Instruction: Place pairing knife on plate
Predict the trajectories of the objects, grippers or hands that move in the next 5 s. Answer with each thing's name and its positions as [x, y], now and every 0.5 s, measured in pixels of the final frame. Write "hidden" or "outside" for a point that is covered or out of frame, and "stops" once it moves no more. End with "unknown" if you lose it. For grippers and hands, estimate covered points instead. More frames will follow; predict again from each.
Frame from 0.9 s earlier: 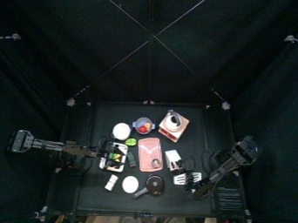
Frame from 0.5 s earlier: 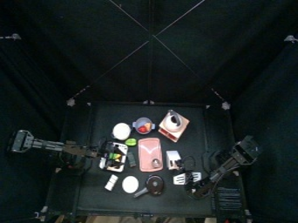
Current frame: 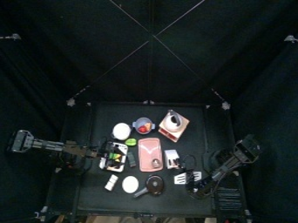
paring knife: [177, 164] [179, 167] [180, 169] [182, 172] [181, 173] [173, 168] [165, 162] [161, 152] [160, 145] [156, 144] [153, 146]
robot's right gripper: [181, 170] [182, 172] [185, 175] [188, 177] [187, 180] [179, 179] [174, 169] [170, 153] [168, 144] [163, 145] [157, 146]

